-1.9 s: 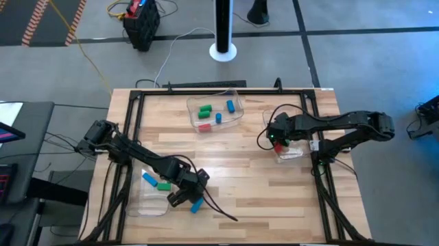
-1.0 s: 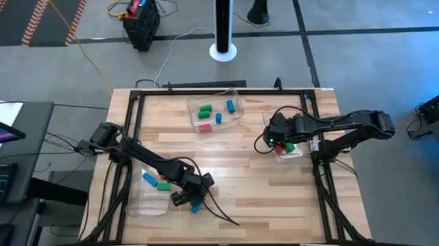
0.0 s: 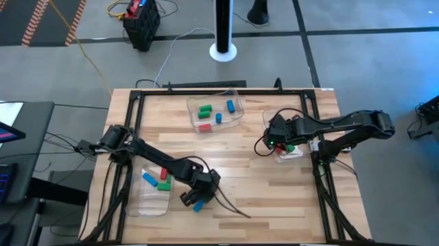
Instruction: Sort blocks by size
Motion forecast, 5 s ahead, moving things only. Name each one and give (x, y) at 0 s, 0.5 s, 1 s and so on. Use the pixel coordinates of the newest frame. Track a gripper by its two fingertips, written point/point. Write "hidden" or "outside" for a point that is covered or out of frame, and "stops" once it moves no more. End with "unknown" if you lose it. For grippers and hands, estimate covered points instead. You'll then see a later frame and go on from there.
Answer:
long blue block: (200, 204) (206, 188) (209, 182) hidden hidden hidden hidden hidden hidden hidden hidden
robot's left gripper: (211, 190)/(203, 196) (215, 173)/(209, 180) (220, 165)/(214, 173) (214, 175)/(205, 180) (210, 179)/(201, 181) (213, 181)/(203, 182) (212, 182)/(203, 183) (208, 183)/(204, 183) (213, 177)/(209, 178) (214, 169)/(210, 171) (210, 156)/(206, 159)
robot's right gripper: (272, 132)/(282, 125) (272, 134)/(281, 127) (271, 135)/(280, 128) (270, 137)/(278, 130) (270, 137)/(278, 130) stops

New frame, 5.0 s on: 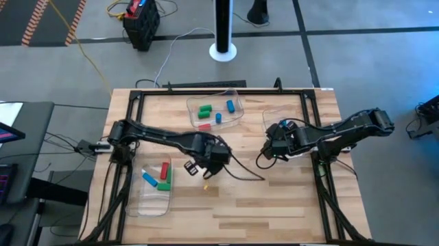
long blue block: hidden hidden hidden (167, 157) (161, 162) (157, 172) stops
robot's left gripper: (210, 156)/(206, 159) (202, 142)/(199, 147) (188, 145)/(185, 150) (173, 154)/(171, 158) (165, 160)/(162, 165) (160, 170)/(157, 175) (159, 172)/(157, 177) (158, 173)/(156, 177) (157, 173)/(155, 178) (158, 170)/(157, 177) (160, 169)/(158, 176)

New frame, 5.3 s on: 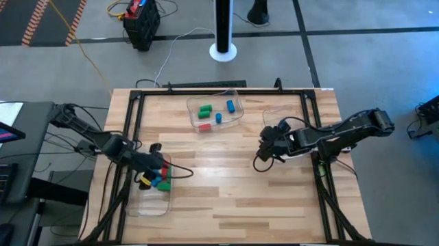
robot's left gripper: (169, 169)/(167, 176) (172, 154)/(171, 162) (171, 152)/(170, 160) (170, 152)/(169, 160) (172, 153)/(171, 161) (165, 141)/(165, 149) (169, 145)/(169, 152) stops
robot's right gripper: (259, 141)/(266, 132) (252, 144)/(256, 132) (265, 150)/(266, 136) (273, 148)/(274, 135) (275, 147)/(277, 134) (280, 143)/(282, 130) (279, 140)/(282, 128) (277, 140)/(281, 129) (276, 142)/(279, 130) (277, 137)/(281, 127) (277, 137)/(281, 127)

